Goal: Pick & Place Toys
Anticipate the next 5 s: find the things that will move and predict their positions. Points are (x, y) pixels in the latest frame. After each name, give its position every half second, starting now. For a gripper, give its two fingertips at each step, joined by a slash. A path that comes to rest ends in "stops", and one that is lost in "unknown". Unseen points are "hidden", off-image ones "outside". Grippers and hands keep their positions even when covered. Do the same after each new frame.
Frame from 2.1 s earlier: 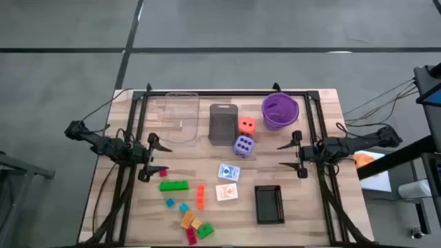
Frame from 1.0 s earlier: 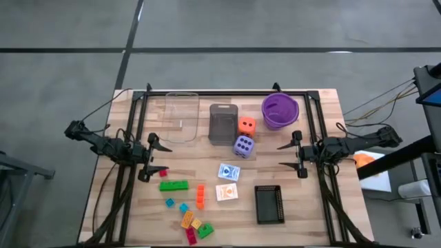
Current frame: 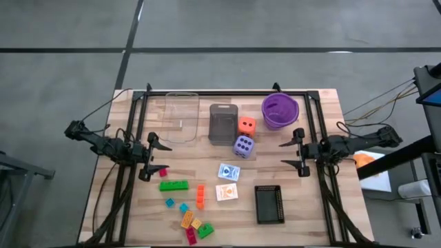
long green block: (174, 185) (174, 185) (174, 185) (174, 185) (174, 185) hidden hidden (187, 161) (183, 134) (180, 115) (181, 115)
clear plastic container: (181, 118) (181, 118) (181, 118) (181, 118) (181, 118) (181, 118) (181, 118) (181, 118) (181, 113) (181, 109) (181, 109)
robot's left gripper: (173, 151)/(170, 167) (174, 148)/(172, 163) (180, 152)/(178, 170) (190, 169)/(187, 187) (180, 176)/(179, 194) (178, 174)/(178, 191) (180, 176)/(179, 183) (191, 161)/(192, 169) (181, 116)/(185, 121) (179, 109)/(183, 114) (180, 114)/(187, 123)
robot's right gripper: (281, 160)/(279, 147) (276, 157)/(275, 145) (258, 164)/(257, 151) (253, 175)/(251, 162) (256, 179)/(254, 166) stops

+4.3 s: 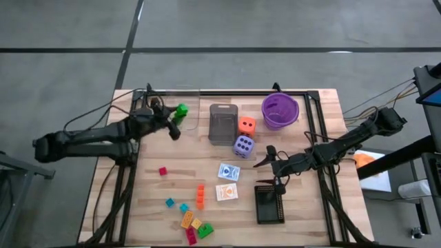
small red block: (163, 172) (163, 172) (163, 172) (163, 172) hidden hidden hidden (181, 172) (192, 155) (189, 120) (181, 118)
robot's left gripper: (180, 107)/(184, 112) (181, 115)/(184, 120) (181, 109)/(190, 122) (180, 135)/(182, 149) (171, 165)/(172, 179) (161, 165)/(165, 181) (163, 169)/(165, 180) (175, 169)/(176, 175) (199, 156)/(200, 162) (187, 117)/(191, 121) (179, 118)/(184, 123)

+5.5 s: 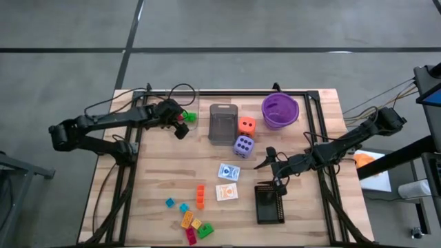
small red block: (179, 118) (183, 118) hidden hidden hidden (185, 128) hidden (185, 128) stops
robot's left gripper: (177, 115)/(186, 126) (181, 119)/(187, 127) (183, 120)/(185, 125) (184, 125)/(189, 136) (181, 126)/(185, 142) (178, 127)/(183, 142) (190, 139)/(191, 156) (198, 174)/(190, 191) (203, 187)/(190, 198) (207, 192)/(192, 196) (208, 194)/(196, 196)

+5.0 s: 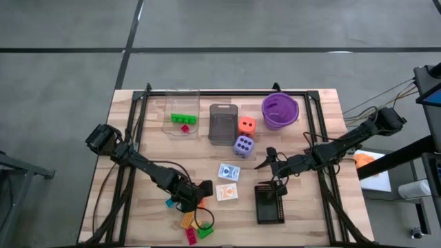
orange sloped block: (200, 197) (202, 194) (206, 187) (199, 147) (188, 117) (184, 115) (185, 121) stops
robot's left gripper: (208, 194)/(196, 196) (204, 194)/(201, 195) (213, 190)/(211, 194) (202, 142)/(203, 146) (180, 114)/(183, 117) (178, 113)/(190, 123) (193, 144)/(194, 157) (179, 178)/(178, 192) (175, 195)/(180, 206) (167, 195)/(174, 206) (165, 197)/(171, 208)

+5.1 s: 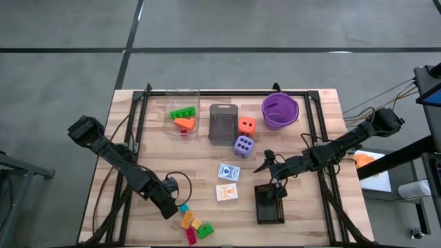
small blue block: hidden hidden (176, 192) (182, 165) (188, 138) (189, 128) (184, 129) (177, 130) stops
robot's left gripper: (164, 197)/(171, 208) (166, 197)/(169, 201) (176, 191)/(179, 196) (203, 185)/(202, 191) (198, 142)/(200, 147) (180, 122)/(183, 125) (177, 121)/(188, 130) (192, 153)/(191, 167) (186, 186)/(180, 200) (189, 198)/(181, 212) (190, 199)/(181, 215)

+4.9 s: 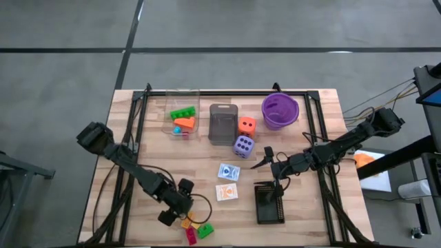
small blue block: hidden hidden hidden (206, 180) (205, 151) (183, 123) (180, 119) (180, 125) (182, 133) (190, 138) (193, 139)
robot's left gripper: (190, 199)/(181, 215) (190, 198)/(184, 210) (188, 200)/(186, 206) (209, 187)/(207, 193) (206, 147)/(207, 153) (182, 120)/(186, 124) (177, 114)/(189, 125) (181, 123)/(190, 132) (182, 132)/(191, 141) (187, 131)/(194, 141) (193, 161)/(193, 175)

